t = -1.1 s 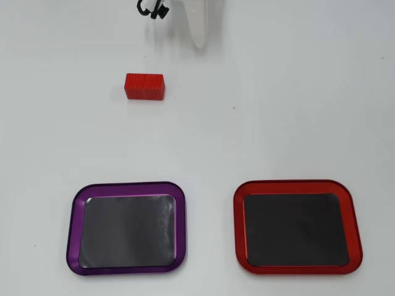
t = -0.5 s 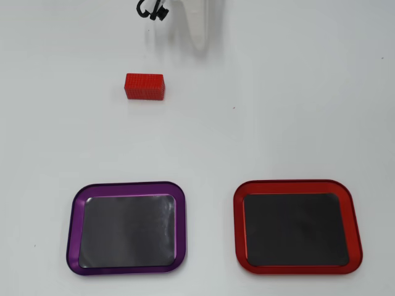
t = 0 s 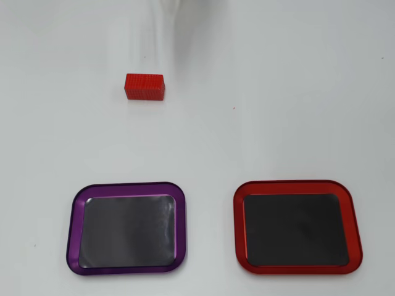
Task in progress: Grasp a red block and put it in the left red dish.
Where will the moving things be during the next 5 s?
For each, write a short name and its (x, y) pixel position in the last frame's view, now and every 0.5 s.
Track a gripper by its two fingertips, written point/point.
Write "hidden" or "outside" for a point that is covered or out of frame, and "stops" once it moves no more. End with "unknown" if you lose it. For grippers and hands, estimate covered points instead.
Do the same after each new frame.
red block: (144, 86) (144, 86) (144, 86) (144, 86) (144, 86) (173, 61) (208, 30) (245, 11) (285, 51) (314, 125) (336, 188)
gripper: (171, 11)/(171, 12) (137, 24)/(130, 49) (132, 46)/(126, 71) (147, 55)/(145, 79) (150, 60)/(148, 85) (150, 59)/(150, 64) (160, 28)/(161, 30) (228, 31)/(231, 27) (279, 62)/(281, 61) (295, 141)/(297, 144) (328, 184)/(331, 187)

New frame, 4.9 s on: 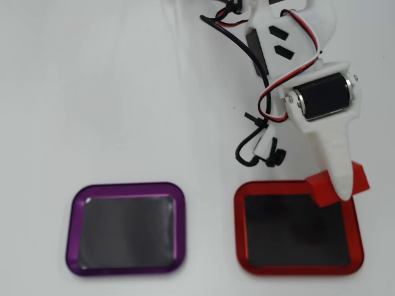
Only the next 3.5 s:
red block: (338, 184) (331, 201) (325, 217) (324, 221) stops
gripper: (323, 176)/(326, 179) (326, 199)/(329, 203) (310, 189)/(316, 198) (307, 162)/(320, 183) (281, 28)/(297, 46) outside (188, 21)/(184, 25) (189, 38)/(186, 53)

